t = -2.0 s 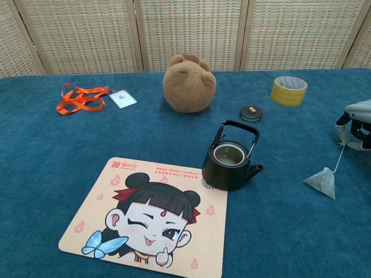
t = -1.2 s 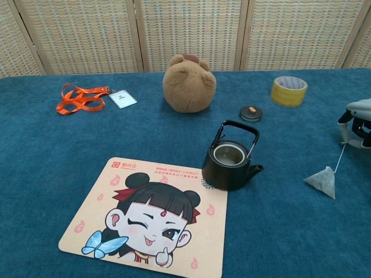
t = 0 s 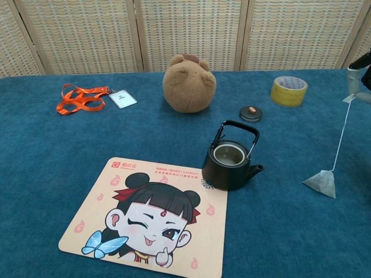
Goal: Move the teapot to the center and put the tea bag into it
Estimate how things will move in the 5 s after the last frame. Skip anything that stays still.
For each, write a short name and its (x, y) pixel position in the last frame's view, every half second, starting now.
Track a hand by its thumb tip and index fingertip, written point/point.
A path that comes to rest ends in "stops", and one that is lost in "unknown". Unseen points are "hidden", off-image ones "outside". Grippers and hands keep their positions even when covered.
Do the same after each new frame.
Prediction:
white pyramid tea bag: (322, 182) (316, 166) (303, 139) (289, 138) (263, 145) (253, 127) (239, 139) (242, 147) (234, 147) stops
right robot hand: (356, 96)/(353, 94) (352, 81)/(348, 79) (342, 62)/(338, 61) (332, 43)/(328, 42) (305, 29)/(301, 27) (278, 18)/(274, 16) (265, 31)/(261, 30) (253, 55)/(250, 54) (252, 76)/(248, 75) (273, 112)/(269, 111) (285, 134)/(278, 132)

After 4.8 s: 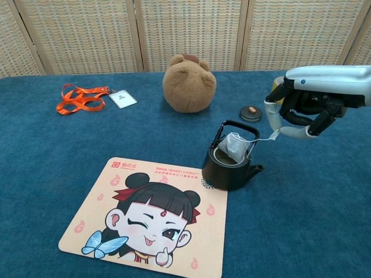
white pyramid tea bag: (235, 147) (235, 147) (235, 147) (235, 147) (234, 148) (235, 148) (232, 154) (229, 155) stops
right robot hand: (281, 130)/(277, 129) (293, 138)/(279, 136) (291, 122)/(267, 123) (278, 120)/(248, 132) (261, 131)/(232, 143) (259, 138)/(233, 149) (255, 149)/(230, 158) (254, 144)/(228, 156) (264, 137)/(237, 148) (263, 145)/(239, 155) (254, 147)/(231, 157)

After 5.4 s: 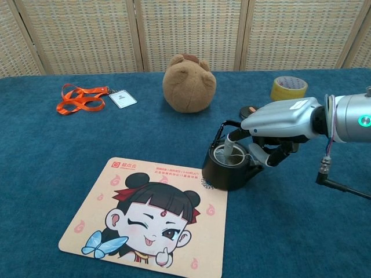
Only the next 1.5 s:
right robot hand: (250, 146)/(227, 155) (261, 129)/(234, 138) (287, 102)/(254, 109) (348, 71)/(313, 66)

